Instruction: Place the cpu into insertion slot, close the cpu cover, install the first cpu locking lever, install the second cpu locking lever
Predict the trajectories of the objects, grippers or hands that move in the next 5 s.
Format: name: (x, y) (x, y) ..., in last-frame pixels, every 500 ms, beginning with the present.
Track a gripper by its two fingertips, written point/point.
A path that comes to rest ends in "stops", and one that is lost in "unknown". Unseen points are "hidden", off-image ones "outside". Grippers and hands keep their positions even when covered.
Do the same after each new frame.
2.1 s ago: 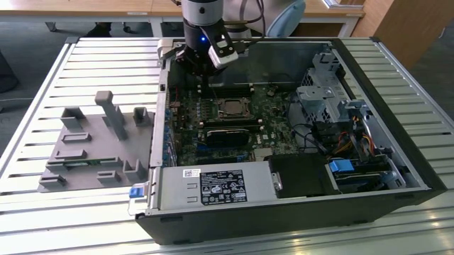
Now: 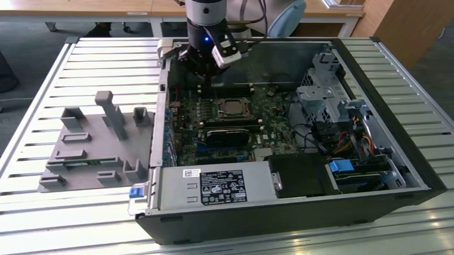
metal cpu locking lever: (214, 91) (215, 91) (218, 90) (224, 91) (230, 93) stops
gripper: (210, 99)/(209, 99) (213, 99)/(213, 99) (217, 98)/(216, 98) (222, 98)/(221, 98) (227, 97)/(226, 97) (227, 97)/(226, 97) (228, 97)/(227, 97) (229, 98)/(228, 98) (230, 98)/(229, 98) stops

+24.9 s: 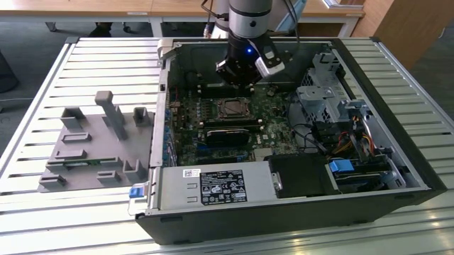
gripper: (244, 105)/(243, 105) (244, 107)/(243, 107) (245, 109)/(244, 109) (244, 110)/(244, 110) (244, 111)/(244, 111) (245, 112)/(244, 112) (245, 113)/(244, 113) stops

